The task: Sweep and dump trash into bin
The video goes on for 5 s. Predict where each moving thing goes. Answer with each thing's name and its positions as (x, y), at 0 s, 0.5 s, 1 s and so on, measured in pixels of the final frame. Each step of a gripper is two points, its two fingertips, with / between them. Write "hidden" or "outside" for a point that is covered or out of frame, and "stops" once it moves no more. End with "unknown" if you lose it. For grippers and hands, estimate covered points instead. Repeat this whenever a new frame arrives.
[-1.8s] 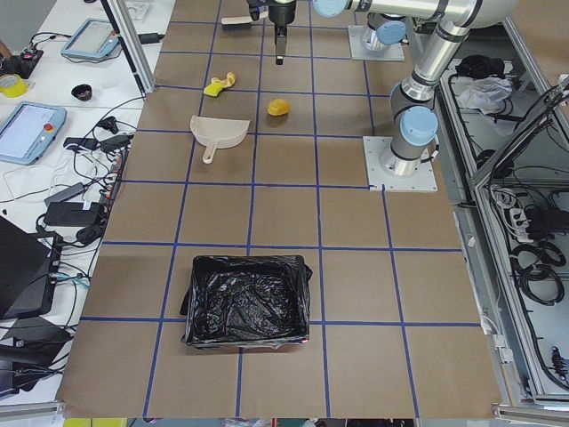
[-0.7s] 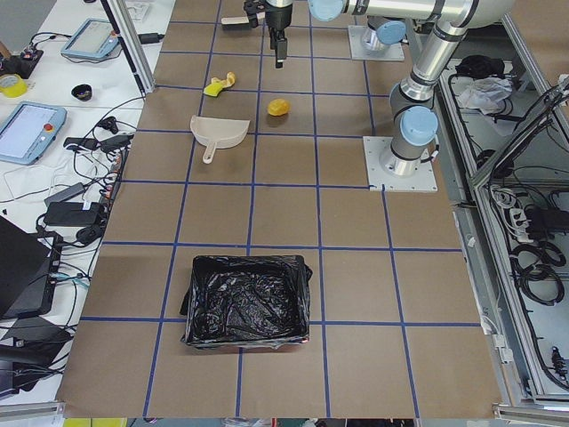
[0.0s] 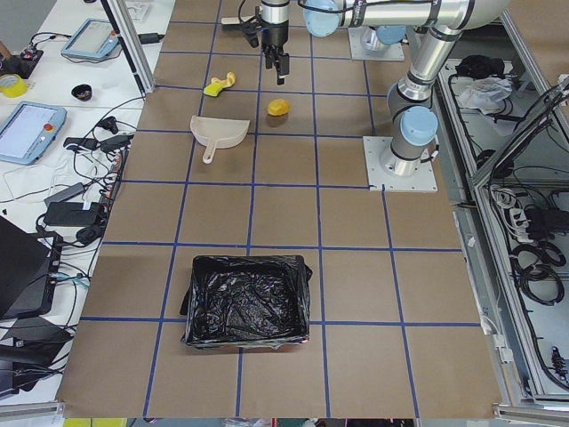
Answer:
robot's left gripper: (280, 85)/(269, 70) (266, 96)/(251, 83) (251, 110)/(231, 99) (230, 120)/(211, 112) (220, 137)/(201, 130) (213, 147)/(195, 142) (211, 148)/(193, 145) (214, 147)/(195, 144) (219, 151)/(202, 149) (215, 153)/(206, 152) (212, 153)/(204, 151)
robot's right gripper: outside outside outside outside (273, 5)/outside (272, 10)/(270, 1) (267, 17)/(264, 7) (264, 18)/(261, 7) (269, 19)/(266, 10) (270, 23)/(268, 15) (268, 23)/(266, 15)

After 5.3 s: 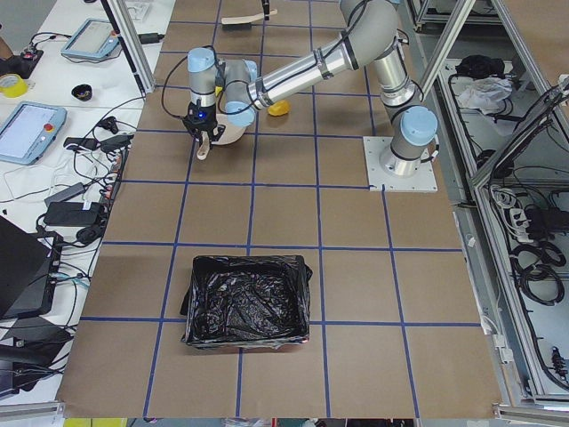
beige dustpan: (217, 133) (215, 125) (212, 117) (210, 115) (208, 112) (213, 113) stops
beige hand brush with black bristles: (246, 20) (246, 19) (245, 19) (241, 22) (237, 26) (237, 37) (235, 50) (233, 62) (232, 72) (233, 82) (233, 86)
robot's left gripper: (210, 149)/(202, 147) (209, 138)/(200, 137) (203, 133)/(195, 132) (193, 135)/(185, 134) (197, 125)/(189, 124) (205, 128)/(197, 127) stops
robot's right gripper: (266, 21)/(265, 14) (267, 21)/(266, 16) (267, 19)/(266, 16) (265, 19)/(265, 16) (259, 28)/(259, 25) (255, 40)/(255, 37) (254, 50)/(254, 46) (254, 61)/(254, 57) (255, 72)/(256, 69) (252, 87)/(253, 84) (250, 95)/(252, 92)

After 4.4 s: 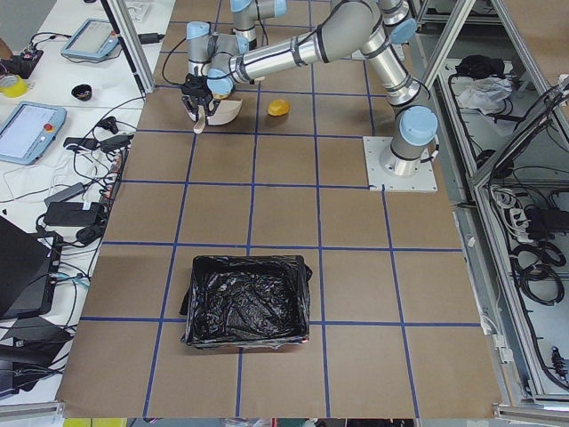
beige dustpan: (215, 112) (216, 111) (216, 110) (218, 111) (222, 117) (229, 129) (245, 132) (262, 135) (275, 136) (275, 133) (274, 131)
beige hand brush with black bristles: (233, 81) (233, 85) (233, 90) (230, 77) (232, 61) (243, 52) (260, 61) (277, 71) (290, 83) (291, 101) (286, 112)
yellow sponge piece: hidden hidden (204, 109) hidden hidden hidden hidden hidden (258, 130) stops
curved croissant: hidden hidden (219, 107) (220, 106) (223, 111) (229, 122) (246, 126) (262, 131) (275, 133) stops
orange oval bread roll: (278, 108) (278, 108) (278, 108) (278, 108) (278, 108) (278, 108) hidden hidden hidden hidden (276, 123)
robot's left gripper: (206, 126)/(198, 125) (206, 125)/(198, 124) (206, 125)/(199, 124) (207, 124)/(200, 123) (208, 133)/(200, 131) (217, 147)/(208, 146) (243, 161)/(234, 160) (269, 160)/(261, 159) (278, 151)/(270, 150) stops
robot's right gripper: (252, 85)/(254, 82) (250, 94)/(252, 91) (251, 96)/(252, 93) (245, 77)/(247, 74) (241, 54)/(242, 51) (258, 55)/(259, 51) (284, 51)/(285, 48) (301, 64)/(302, 60) (314, 83)/(315, 79) (317, 94)/(318, 90) (312, 113)/(313, 109)

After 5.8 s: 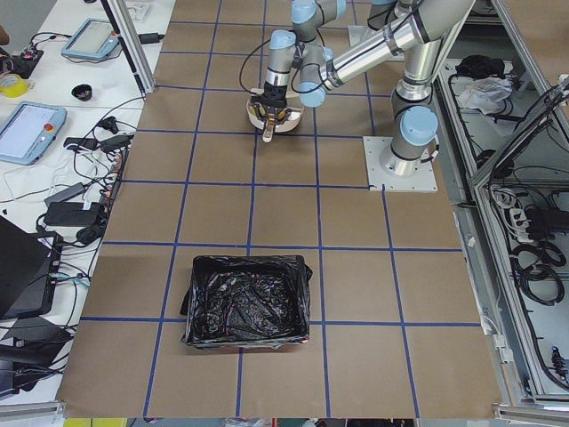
beige dustpan: (275, 119) (271, 118) (268, 116) (262, 127) (255, 149) (245, 191) (248, 242) (251, 293) (252, 333) (244, 336) (236, 338)
beige hand brush with black bristles: (279, 94) (271, 70) (263, 46) (254, 26) (244, 10) (244, 10) (245, 13) (246, 16) stops
yellow sponge piece: (259, 112) hidden hidden hidden hidden (220, 183) (222, 234) (224, 285) (226, 325) hidden hidden
curved croissant: (276, 117) (273, 116) (270, 115) (265, 127) (259, 153) (252, 196) (256, 247) (260, 298) (261, 337) (253, 338) (244, 339)
orange oval bread roll: (278, 110) (276, 107) (274, 105) (270, 115) (264, 139) (257, 179) (261, 227) (264, 275) (265, 312) (256, 313) (248, 313)
robot's left gripper: (272, 133)/(265, 131) (265, 119)/(257, 117) (259, 125)/(251, 123) (252, 148)/(243, 145) (245, 179)/(235, 176) (235, 230)/(223, 228) (233, 301)/(219, 301) (250, 360)/(236, 360) (260, 390)/(245, 390) (264, 405)/(249, 405) (231, 385)/(216, 384)
robot's right gripper: (309, 98)/(309, 94) (306, 64)/(306, 60) (293, 44)/(293, 40) (275, 26)/(275, 22) (267, 9)/(267, 6) (265, 9)/(265, 7) (263, 12)/(264, 9) (266, 18)/(266, 15) stops

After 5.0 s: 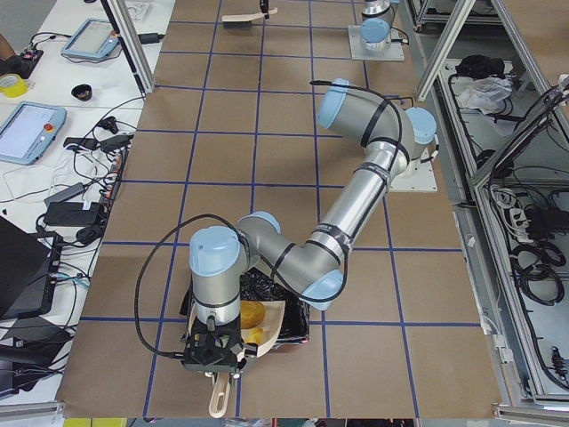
beige dustpan: (236, 338) (237, 337) (247, 338) (242, 307) (224, 252) (205, 204) (187, 156) (188, 148) (190, 144) (189, 140) (202, 139)
curved croissant: (244, 339) hidden hidden hidden (260, 328) stops
orange oval bread roll: (248, 314) (237, 299) (232, 290) (230, 286) stops
robot's left gripper: (232, 385)/(217, 384) (229, 384)/(214, 384) (241, 387)/(225, 387) (228, 353)/(214, 350) (196, 277)/(183, 274) (175, 214)/(164, 211) (168, 181)/(158, 178) (177, 170)/(168, 168) (179, 162)/(169, 160) (180, 159)/(171, 158) (193, 155)/(185, 154)
robot's right gripper: (267, 20)/(268, 15) (266, 20)/(267, 14) (264, 19)/(265, 12) (259, 9)/outside outside outside outside outside outside outside outside

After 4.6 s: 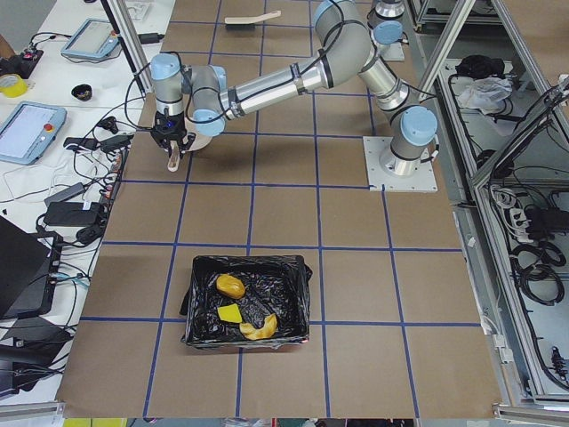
beige dustpan: (189, 140) (204, 139) (218, 139) stops
robot's left gripper: (181, 158)/(172, 157) (197, 154)/(189, 153) (210, 155)/(202, 154) (213, 158)/(204, 157) (215, 158)/(207, 157) (222, 156)/(201, 153) (218, 148)/(193, 143) (211, 128)/(184, 119) (218, 95)/(192, 82) (230, 70)/(215, 54) (244, 64)/(241, 46)

